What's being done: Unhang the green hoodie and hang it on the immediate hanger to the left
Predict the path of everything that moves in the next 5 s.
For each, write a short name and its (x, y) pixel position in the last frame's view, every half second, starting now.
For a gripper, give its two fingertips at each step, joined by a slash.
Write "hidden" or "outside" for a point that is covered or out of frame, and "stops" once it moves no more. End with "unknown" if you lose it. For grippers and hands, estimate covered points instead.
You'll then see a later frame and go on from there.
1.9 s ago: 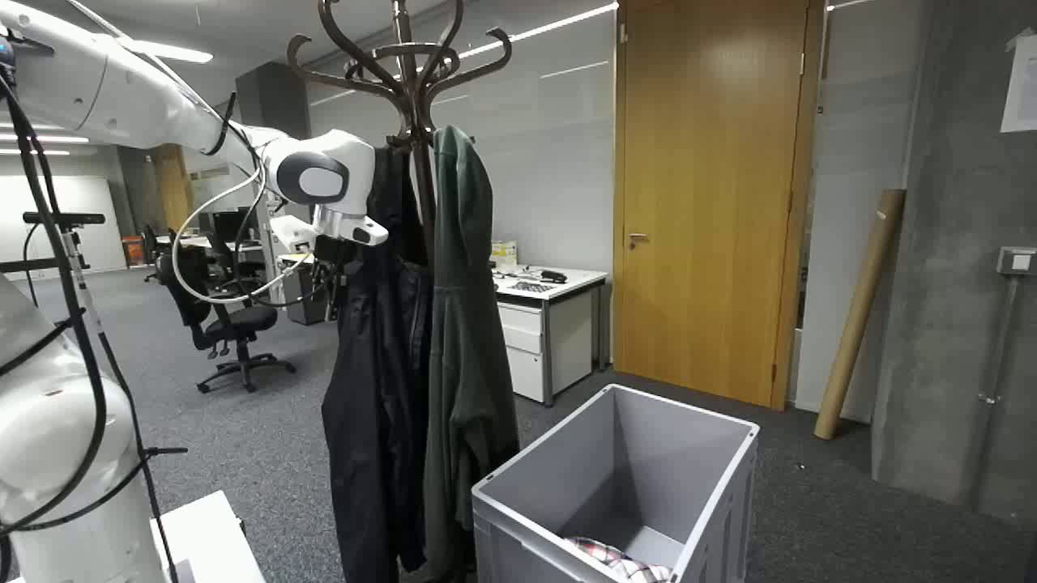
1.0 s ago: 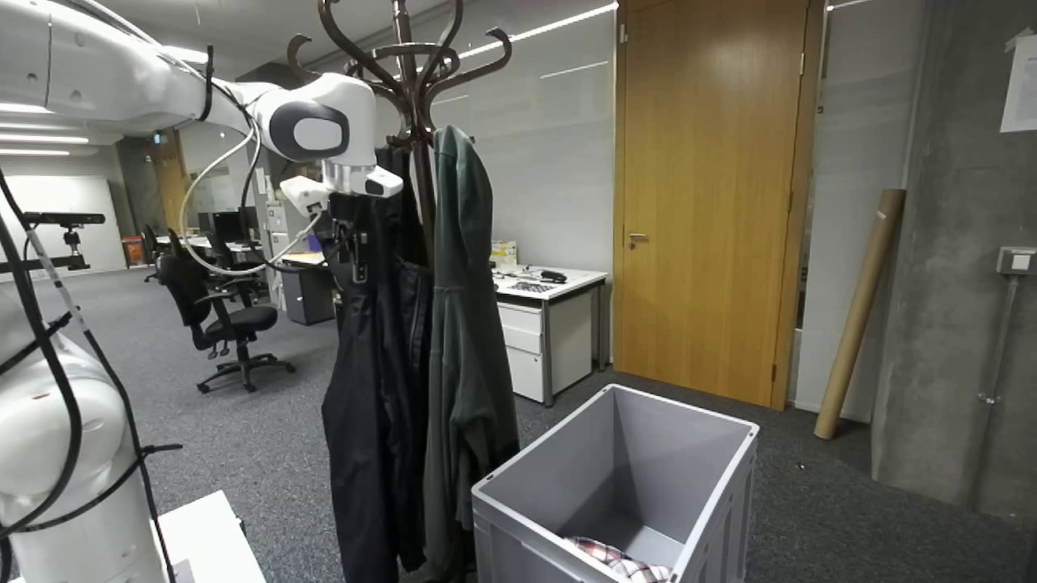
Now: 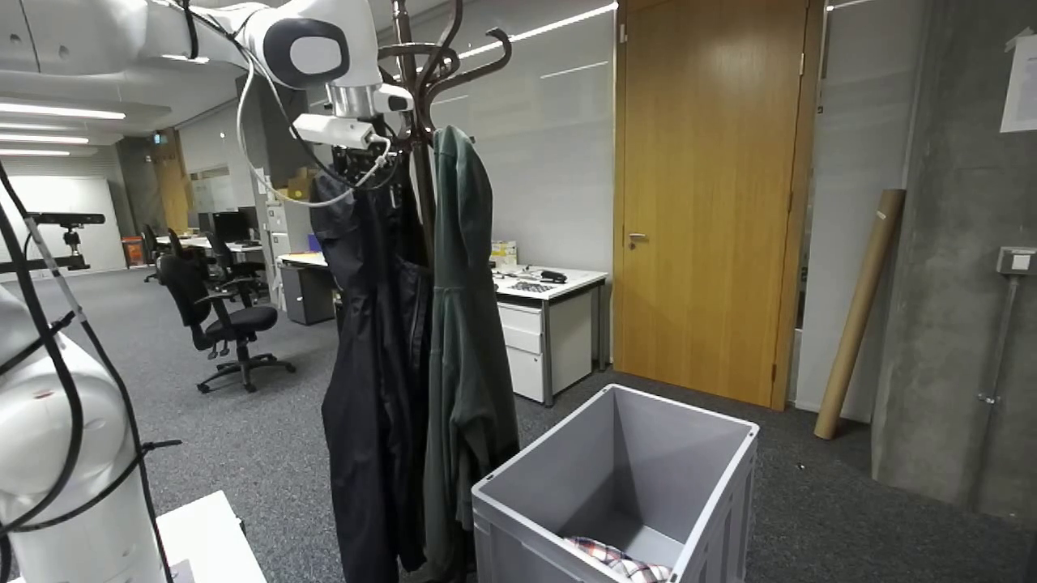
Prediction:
gripper: (398, 206)/(360, 199) (402, 200)/(364, 194) (423, 200)/(386, 195) (473, 159)/(435, 161) (486, 136)/(445, 140) (485, 130)/(443, 132) (481, 122)/(439, 123) (482, 117)/(440, 121) (479, 122)/(438, 128) (472, 137)/(433, 143) (473, 144)/(435, 150)

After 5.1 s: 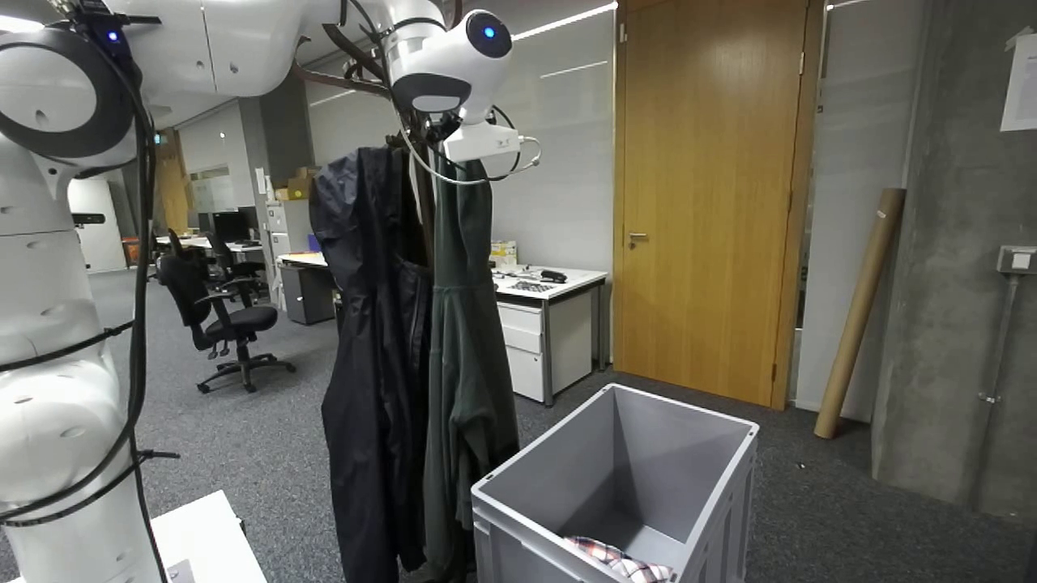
green hoodie: (468, 360) (468, 360) (468, 360) (470, 360) (478, 356) (487, 352) (482, 346) (476, 341) (472, 339) (455, 346) (434, 351)
gripper: (474, 144)/(436, 149) (483, 146)/(446, 152) (484, 147)/(451, 154) (476, 150)/(462, 153) (470, 144)/(469, 144) (473, 125)/(471, 125) (473, 99)/(471, 100) (468, 78)/(466, 79) (462, 81)/(460, 82) (439, 101)/(437, 102) (416, 101)/(414, 102)

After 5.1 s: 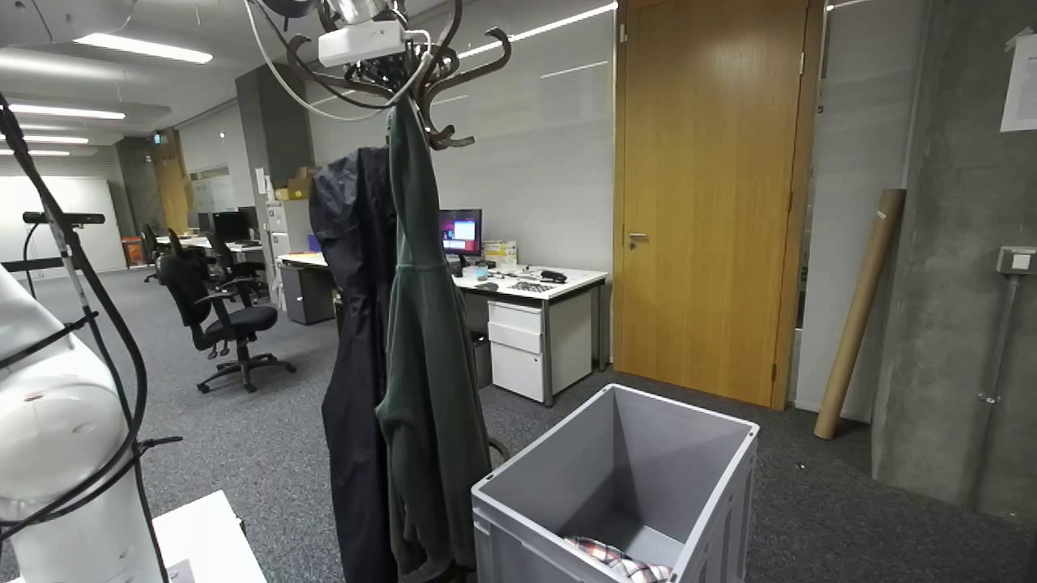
green hoodie: (431, 350) (418, 355) (412, 359) (416, 365) (425, 370) (427, 362) (421, 356) stops
gripper: (414, 100)/(412, 101) (394, 104)/(393, 105) (388, 117)/(387, 117) (396, 129)/(394, 129) (408, 135)/(406, 135) (408, 124)/(406, 125) (399, 113)/(398, 114) (387, 115)/(386, 115) (385, 122)/(383, 122) (390, 137)/(388, 138) (392, 135)/(391, 135)

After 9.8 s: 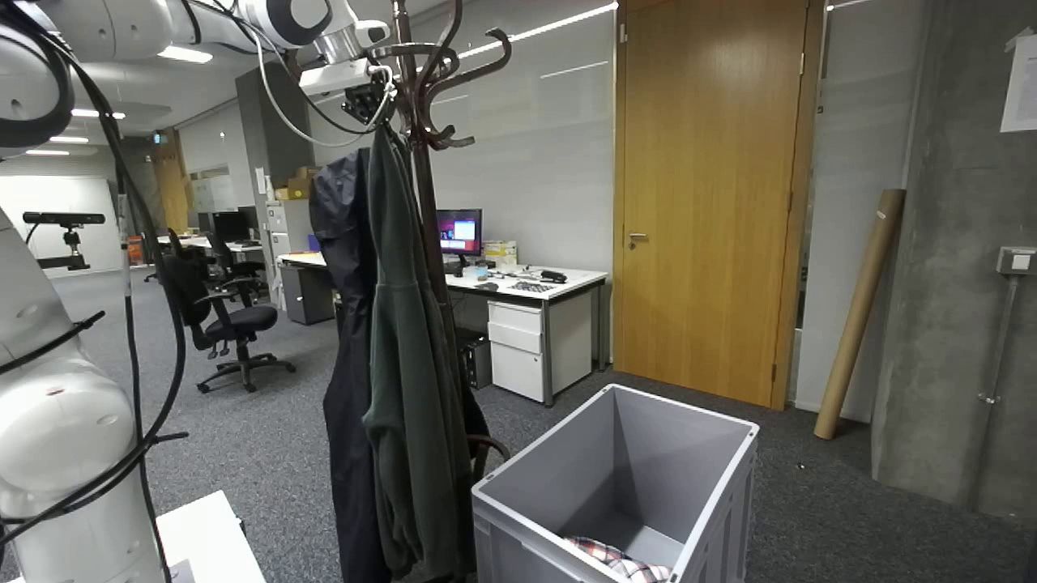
gripper: (392, 139)/(390, 140) (391, 145)/(389, 146) (399, 144)/(379, 147) (403, 131)/(368, 137) (397, 114)/(362, 122) (398, 100)/(364, 112) (389, 93)/(355, 106) (373, 94)/(339, 108) (359, 90)/(325, 104) (345, 83)/(312, 98) (314, 77)/(280, 93)

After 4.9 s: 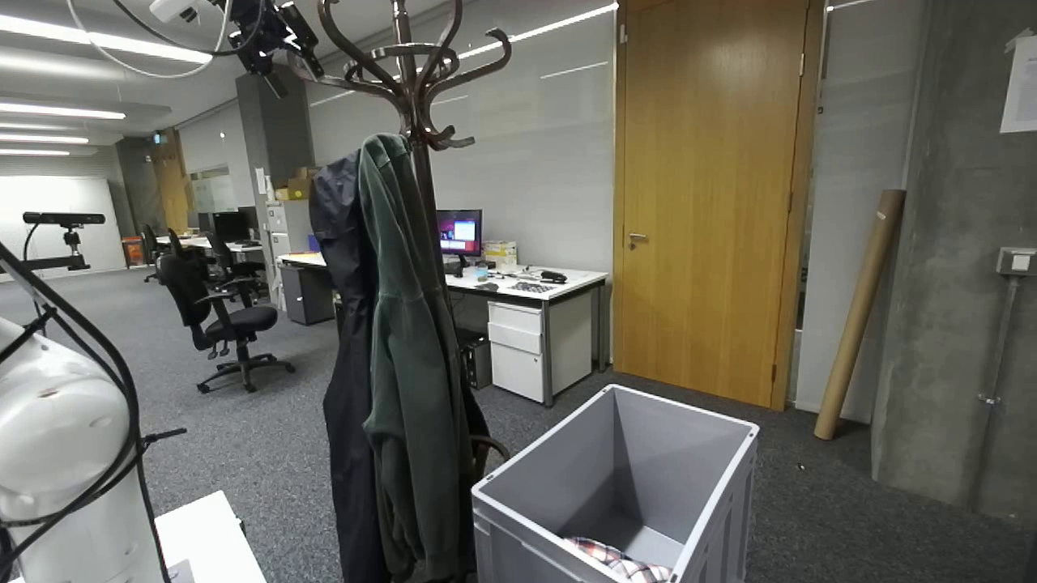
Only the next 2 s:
gripper: (323, 80)/(289, 95) (288, 67)/(254, 85) (278, 69)/(245, 87) stops

